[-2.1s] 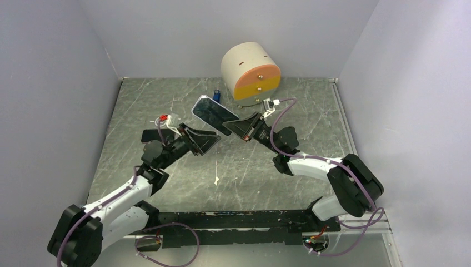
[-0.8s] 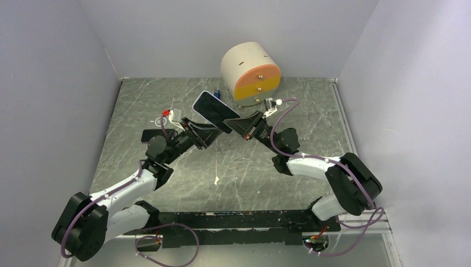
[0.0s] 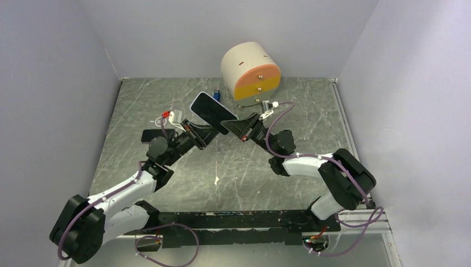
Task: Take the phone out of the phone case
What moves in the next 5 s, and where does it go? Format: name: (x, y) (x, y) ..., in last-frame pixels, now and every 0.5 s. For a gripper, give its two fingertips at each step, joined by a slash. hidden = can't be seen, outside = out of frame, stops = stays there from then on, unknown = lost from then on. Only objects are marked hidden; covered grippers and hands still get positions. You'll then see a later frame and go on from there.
black smartphone: (214, 113) (213, 122) (224, 128) (244, 124) (256, 128) stops
lavender phone case: (213, 113) (195, 104) (181, 97) (178, 105) (187, 114) (192, 120) (198, 122) (197, 123) (196, 124) stops
robot's left gripper: (219, 126)/(220, 126) (204, 118)/(204, 118) (190, 109)/(191, 109) (186, 117)/(187, 117) (196, 124)/(196, 123) (200, 126)/(200, 125) (207, 126)/(207, 125) (206, 127)/(206, 126) (204, 133)/(204, 127) (199, 135)/(201, 121) (212, 126)/(225, 117)
robot's right gripper: (221, 122)/(221, 122) (220, 130)/(220, 130) (232, 134)/(232, 134) (251, 131)/(251, 130) (261, 135)/(262, 135) stops

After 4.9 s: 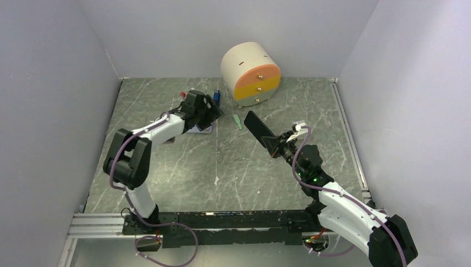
black smartphone: (260, 129) (261, 129) (261, 129) (261, 129) (261, 129) (261, 129) (261, 130) (260, 131) (259, 132) (254, 131) (246, 129)
robot's left gripper: (211, 124)/(223, 115) (211, 134)/(226, 130) (214, 133)/(229, 130) (212, 134)/(227, 131) (197, 135)/(214, 131) (191, 133)/(207, 129) (190, 133)/(207, 129) (190, 132)/(207, 129) (189, 133)/(206, 128) (201, 133)/(215, 126) (214, 129)/(222, 124)
robot's right gripper: (263, 136)/(265, 136) (264, 136)/(265, 135) (264, 136)/(265, 136) (264, 136)/(265, 136) (264, 136)/(266, 136) (264, 136)/(266, 136) (264, 137)/(265, 136) (264, 137)/(265, 137) (262, 138)/(263, 138) (258, 138)/(259, 138) (251, 135)/(252, 135)

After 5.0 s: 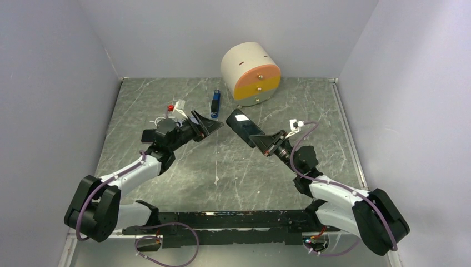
black smartphone: (245, 128) (238, 129) (237, 127) (233, 130) (212, 131) (198, 139) (195, 142) stops
robot's left gripper: (215, 128)/(222, 123) (225, 124)/(227, 122) (229, 123)/(229, 123) (226, 125)/(226, 125) (205, 128)/(205, 128) (190, 137)/(190, 137) (187, 142)/(187, 141) (185, 142)/(185, 140) (184, 139)/(184, 138) (184, 142)/(184, 135) (185, 152)/(188, 137)
robot's right gripper: (250, 136)/(251, 136) (243, 136)/(243, 136) (243, 135)/(243, 134) (245, 134)/(248, 132) (261, 131)/(276, 127) (273, 131)/(293, 131) stops

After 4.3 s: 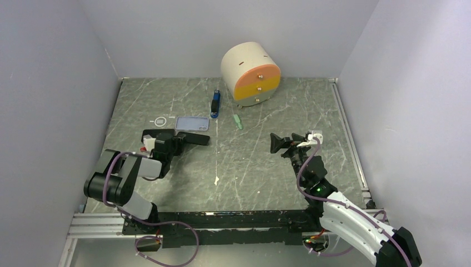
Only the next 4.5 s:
robot's left gripper: (184, 139)/(184, 135) (183, 149)/(184, 136) (194, 151)/(200, 136) (196, 146)/(202, 131) (191, 145)/(199, 131) (191, 143)/(199, 129) (182, 144)/(191, 128) (151, 133)/(168, 120) (110, 141)/(134, 134) (106, 149)/(131, 141)
robot's right gripper: (272, 133)/(292, 133) (272, 133)/(292, 133) (272, 133)/(292, 133) (272, 133)/(292, 132) (272, 133)/(292, 133) (272, 133)/(292, 133) (273, 133)/(293, 133) (282, 128)/(302, 131) (313, 130)/(333, 136) (315, 132)/(337, 138)

